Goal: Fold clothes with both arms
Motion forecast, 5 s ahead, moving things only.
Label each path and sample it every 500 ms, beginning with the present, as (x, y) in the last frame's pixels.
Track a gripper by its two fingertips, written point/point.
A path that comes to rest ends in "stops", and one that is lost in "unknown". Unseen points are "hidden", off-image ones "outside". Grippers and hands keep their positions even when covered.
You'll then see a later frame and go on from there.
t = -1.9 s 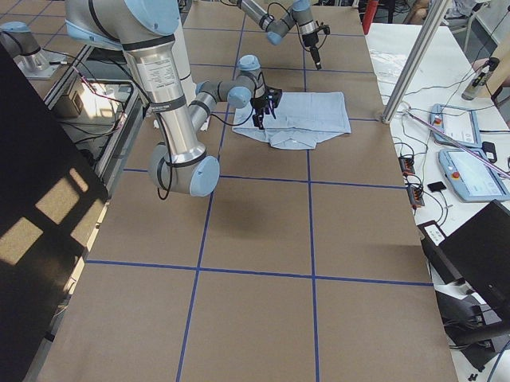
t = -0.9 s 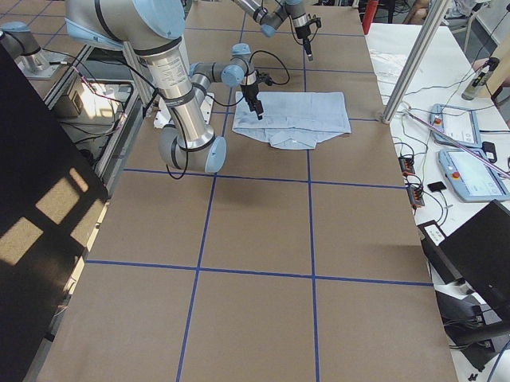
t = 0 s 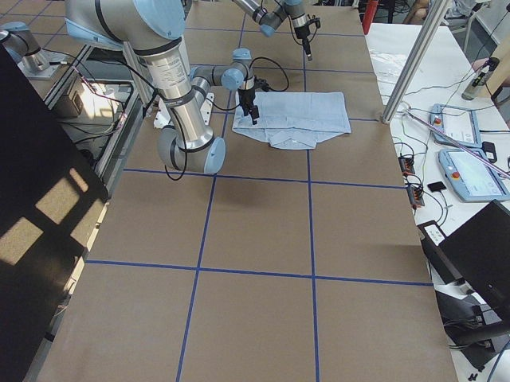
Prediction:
robot's right gripper: (247, 116)/(255, 124) (246, 121)/(254, 129) (246, 131)/(255, 139) (242, 140)/(251, 149) (251, 131)/(260, 140) (263, 123)/(271, 131) (274, 129)/(282, 137) (283, 141)/(292, 150) (278, 132)/(284, 143) (258, 119)/(252, 130) (246, 120)/(233, 129)

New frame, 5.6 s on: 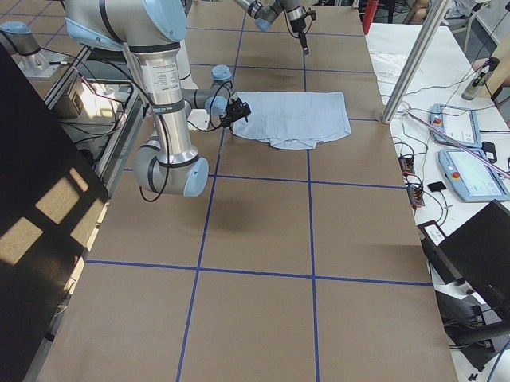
light blue shirt: (293, 118) (294, 118) (294, 118) (294, 118) (294, 118) (294, 118) (294, 118) (294, 118) (295, 118) (298, 118) (305, 118)
robot's left gripper: (307, 52)/(307, 55) (307, 52)/(307, 55) (307, 52)/(307, 55) (304, 54)/(305, 55) (280, 63)/(285, 62) (251, 84)/(256, 85) (238, 93)/(243, 95) (237, 94)/(242, 96) (239, 95)/(239, 95) (252, 86)/(252, 86) (284, 73)/(285, 73)
robot's right gripper: (246, 122)/(232, 130) (245, 123)/(232, 131) (240, 127)/(239, 127) (240, 124)/(240, 125) (240, 123)/(239, 123) (240, 123)/(239, 123) (240, 122)/(239, 123) (240, 122)/(239, 122) (240, 121)/(240, 121) (250, 112)/(250, 112) (273, 104)/(273, 104)

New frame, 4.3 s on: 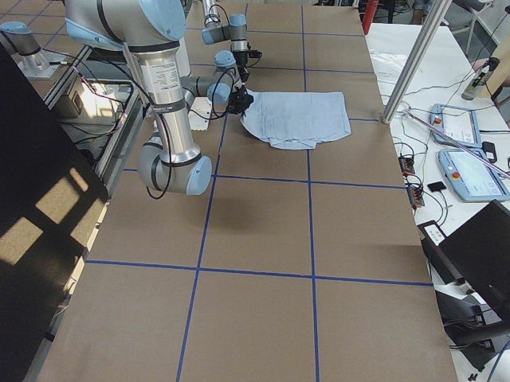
light blue shirt: (296, 118) (302, 118) (309, 118) (313, 117) (317, 117) stops
robot's left gripper: (241, 92)/(241, 92) (271, 77)/(271, 77) (297, 72)/(297, 72) (315, 81)/(315, 81) (329, 85)/(329, 85) (334, 87)/(334, 87) (336, 88)/(336, 88) (337, 88)/(338, 88) (337, 83)/(343, 85) (329, 73)/(332, 76) (327, 48)/(326, 51)
robot's right gripper: (243, 117)/(243, 117) (262, 106)/(262, 106) (289, 103)/(289, 103) (313, 108)/(313, 108) (330, 115)/(329, 115) (333, 119)/(333, 119) (335, 120)/(335, 120) (338, 119)/(336, 121) (349, 109)/(338, 120) (339, 113)/(329, 125) (324, 132)/(319, 146)

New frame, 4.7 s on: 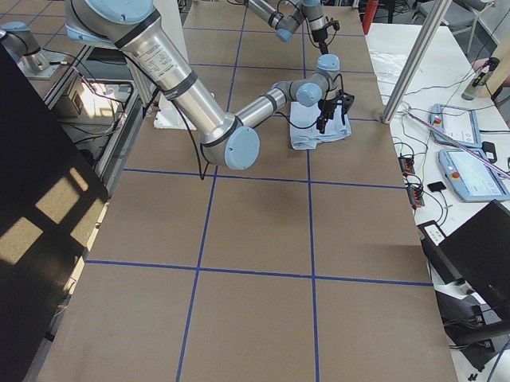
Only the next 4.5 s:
robot's left gripper: (327, 64)/(328, 67) (326, 34)/(324, 38) (323, 7)/(319, 13) outside/(311, 2) outside/(304, 0) stops
robot's right gripper: (331, 119)/(323, 132) (318, 142)/(315, 158) (300, 177)/(300, 196) (284, 201)/(284, 224) (279, 209)/(279, 232) (276, 218)/(276, 242) (274, 224)/(275, 249) (275, 225)/(275, 250) (275, 229)/(275, 254) (275, 232)/(274, 257)

